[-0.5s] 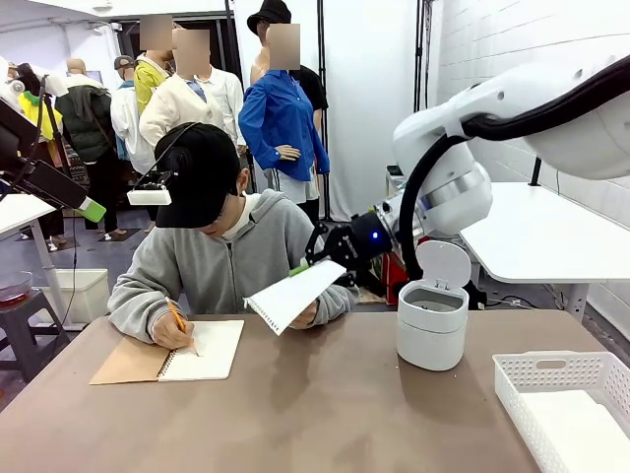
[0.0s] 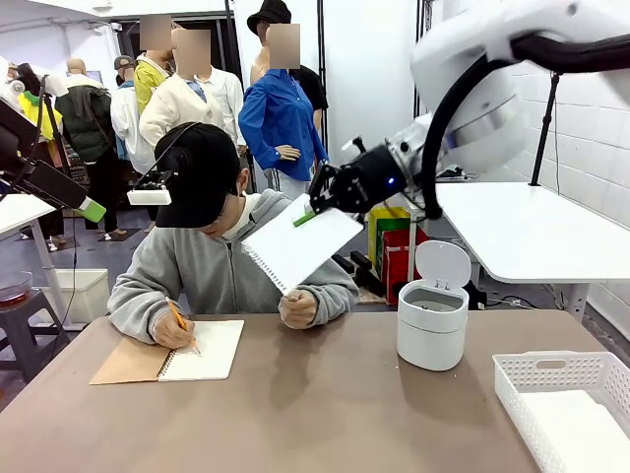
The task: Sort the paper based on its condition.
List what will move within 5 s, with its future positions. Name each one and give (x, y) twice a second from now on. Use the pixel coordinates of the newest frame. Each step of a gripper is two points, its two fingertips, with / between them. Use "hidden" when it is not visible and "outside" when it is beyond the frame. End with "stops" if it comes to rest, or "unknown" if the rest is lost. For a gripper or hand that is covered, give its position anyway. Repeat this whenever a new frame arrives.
white notebook paper sheet: (301, 242) (380, 248) (460, 254) (526, 293) (539, 305) (556, 317) (581, 359) (584, 386) (577, 398) (573, 405) (571, 407)
robot's right gripper: (293, 228)/(292, 227) (357, 226)/(357, 226) (446, 238)/(446, 238) (515, 282)/(514, 281) (521, 289)/(521, 289) (532, 297)/(531, 297) (572, 340)/(572, 340) (575, 373)/(574, 373) (555, 378)/(555, 377) (557, 389)/(552, 387) (602, 399)/(568, 391)

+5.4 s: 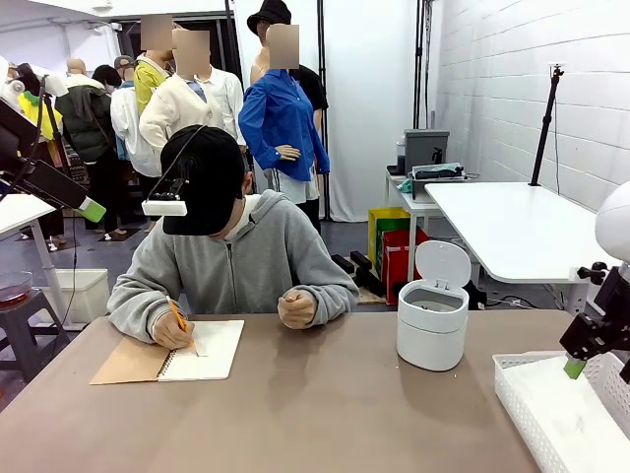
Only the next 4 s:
robot's right gripper: (628, 383)/(573, 376) outside/(580, 354) (628, 342)/(574, 342) outside/(575, 343) (564, 344)/(526, 349) (482, 313)/(460, 321) (385, 241)/(368, 255) (341, 184)/(323, 198) (334, 157)/(315, 173)

